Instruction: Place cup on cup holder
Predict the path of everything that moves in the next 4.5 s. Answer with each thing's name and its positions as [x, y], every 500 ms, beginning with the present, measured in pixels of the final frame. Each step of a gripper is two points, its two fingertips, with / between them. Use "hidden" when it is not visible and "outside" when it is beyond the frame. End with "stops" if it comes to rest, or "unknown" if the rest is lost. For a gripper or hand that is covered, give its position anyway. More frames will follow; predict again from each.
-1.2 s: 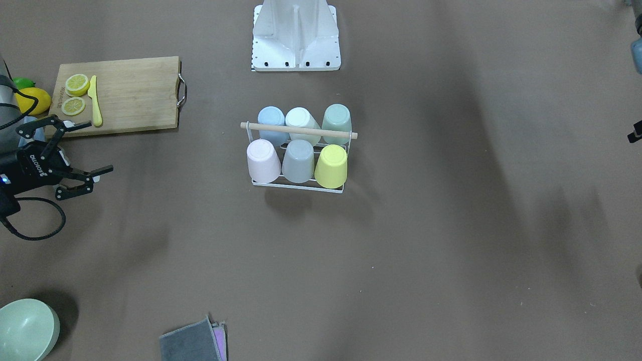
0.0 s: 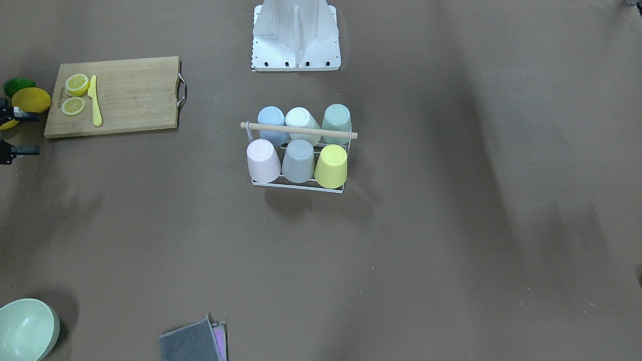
robot's right gripper: [40, 120]/[40, 151] [17, 125]/[5, 148] outside outside outside outside outside outside stops

